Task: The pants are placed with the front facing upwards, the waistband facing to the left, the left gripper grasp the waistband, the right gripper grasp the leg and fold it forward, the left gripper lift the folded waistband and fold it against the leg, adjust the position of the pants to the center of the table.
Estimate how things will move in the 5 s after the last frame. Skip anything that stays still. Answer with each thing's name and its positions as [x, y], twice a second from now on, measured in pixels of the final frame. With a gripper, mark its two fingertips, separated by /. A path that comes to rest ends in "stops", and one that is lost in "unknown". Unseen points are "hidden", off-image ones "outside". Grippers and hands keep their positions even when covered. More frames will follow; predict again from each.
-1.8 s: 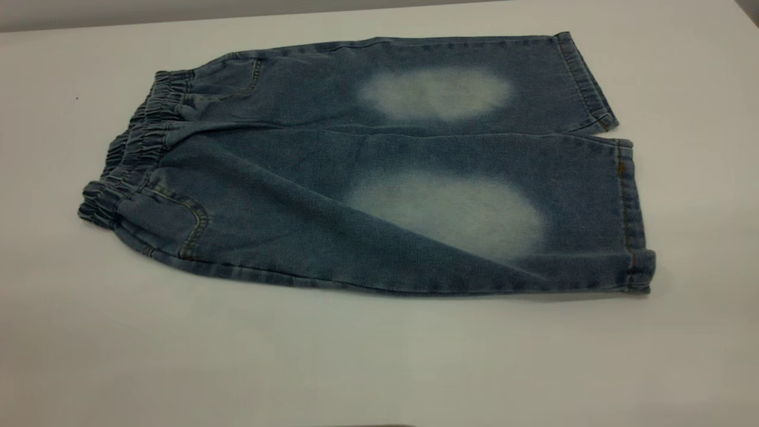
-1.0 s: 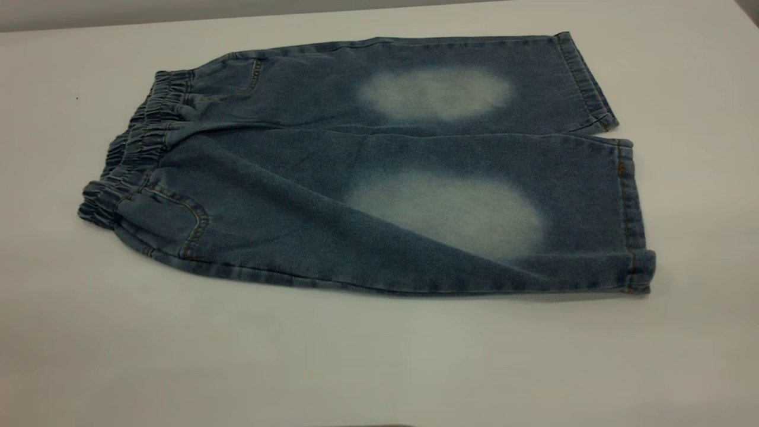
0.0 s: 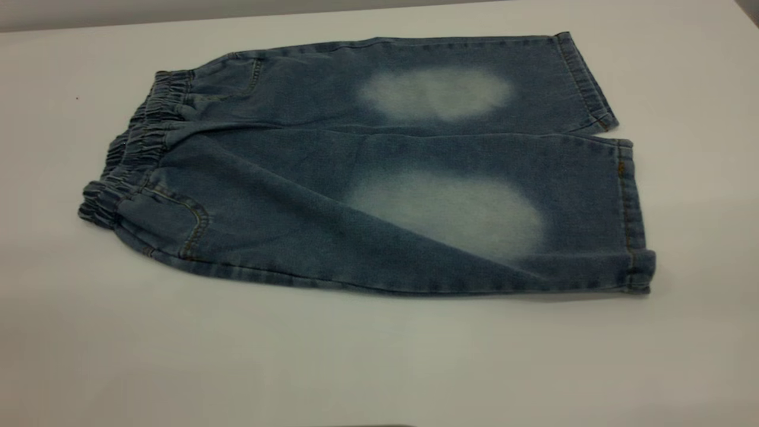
left gripper: outside outside outside [87, 144]/[26, 151] [87, 180]/[26, 190] [109, 216]/[51, 228] [111, 215]/[60, 225] [102, 209]/[81, 215] [90, 187]/[82, 191] [85, 170]/[77, 175] [87, 171]/[78, 176]
right gripper: outside outside outside outside outside outside outside outside [664, 96]/[728, 126] [610, 187]/[677, 198] [570, 277]/[640, 272]

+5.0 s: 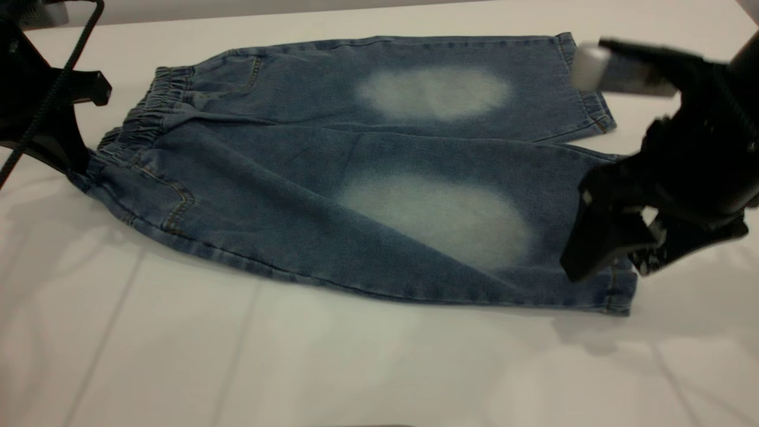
blue denim pants: [370, 168] [370, 168] [370, 168] [370, 168] [367, 165] [363, 143] [365, 132] [368, 135] [368, 135] [366, 132] [364, 127]
left gripper: [87, 171]/[78, 176] [87, 171]/[78, 176] [87, 171]/[78, 176] [88, 170]/[79, 174] [88, 170]/[79, 174] [89, 155]/[81, 161] [97, 89]/[89, 96] [103, 49]/[96, 56] [104, 49]/[97, 56] [104, 47]/[97, 54] [105, 42]/[98, 50]
right gripper: [570, 279]/[640, 274] [575, 287]/[645, 282] [575, 299]/[646, 295] [592, 318]/[630, 317] [579, 278]/[599, 278] [595, 163]/[608, 166] outside [588, 100]/[625, 106] [549, 128]/[573, 128] [513, 126]/[527, 123] [501, 89]/[513, 89]

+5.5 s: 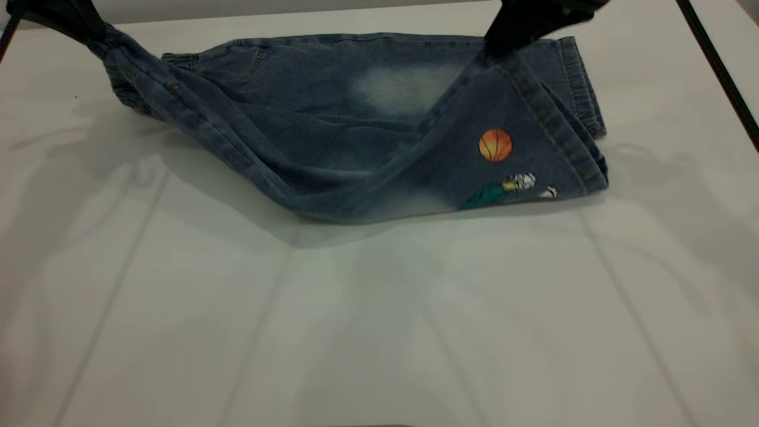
blue denim pants: [362, 122] [358, 108] [354, 94] [354, 87] [359, 87] [356, 88] [350, 91] stops
left gripper: [106, 38]/[98, 45] outside outside outside outside outside outside [87, 81]/[46, 74] [99, 100]/[65, 94] [115, 104]/[91, 99] [108, 96]/[89, 93]
right gripper: [489, 53]/[499, 56] [511, 47]/[524, 48] [534, 41]/[548, 41] [541, 40]/[560, 39] [528, 45]/[554, 45] [499, 58]/[528, 58] [463, 76]/[491, 76] [440, 89]/[467, 89] stops

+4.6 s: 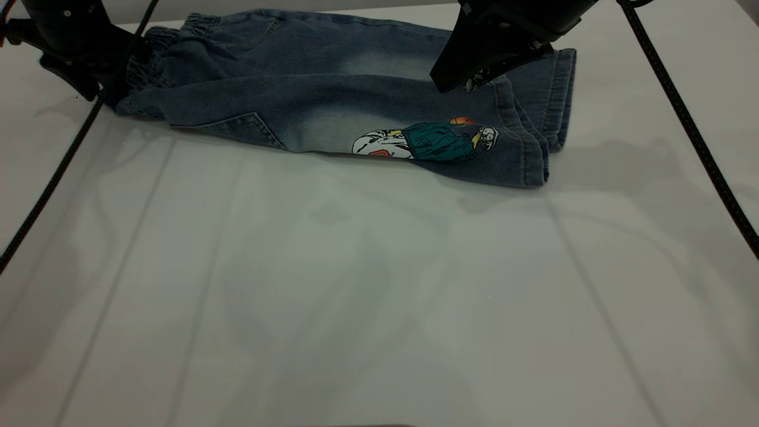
blue denim pants: [346, 93] [346, 93] [346, 93] [346, 93] [346, 93] [348, 92] [351, 91] [358, 87] [367, 83] stops
left gripper: [117, 104]/[94, 100] [107, 94]/[89, 92] [97, 85]/[84, 85] [97, 90]/[72, 87] [119, 94]/[78, 89] [128, 93]/[92, 90] [126, 59]/[107, 60] [125, 40]/[115, 43] outside [202, 28]/[173, 24] outside
right gripper: [440, 90]/[467, 90] [439, 91]/[466, 91] [438, 91]/[465, 91] [437, 91]/[465, 91] [436, 91]/[463, 91] [435, 91]/[463, 91] [435, 91]/[463, 91] [435, 91]/[462, 91] [432, 91]/[459, 91] [426, 89]/[454, 90] [420, 84]/[447, 88]

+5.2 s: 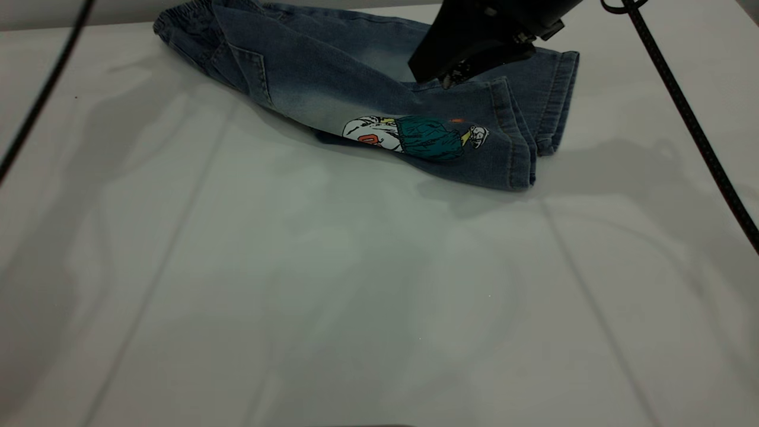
blue denim pants: [372, 83] [372, 83] [373, 83] [373, 83] [377, 84] [389, 90] [367, 93] [353, 95] [368, 97] [382, 99] [396, 102]
left gripper: outside [157, 36]/[104, 50] [162, 35]/[119, 48] [173, 33]/[144, 44] [184, 27]/[170, 36] [199, 4]/[187, 9] outside outside outside outside outside
right gripper: [417, 82]/[445, 87] [368, 86]/[397, 93] [346, 95]/[377, 98] [346, 95]/[377, 98] [347, 94]/[378, 97] [355, 87]/[386, 89] [365, 73]/[397, 72] [375, 64]/[408, 60] [386, 74]/[419, 70] [397, 84]/[430, 80] [427, 81]/[459, 77]

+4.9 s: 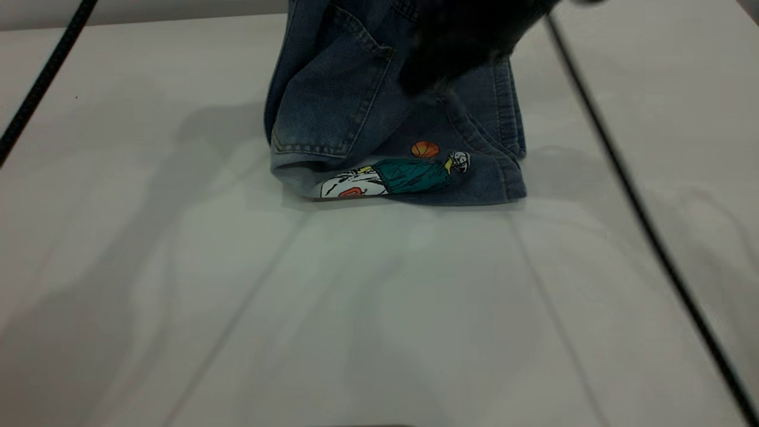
blue denim pants: [395, 101] [402, 106] [405, 118] [409, 126] [410, 129] [410, 129] [400, 127] stops
left gripper: outside outside [489, 24]/[477, 27] outside outside [407, 142]/[376, 125] [389, 123]/[339, 99] outside outside outside outside
right gripper: [407, 93]/[439, 88] [536, 21]/[567, 21] outside outside outside outside outside outside outside outside outside

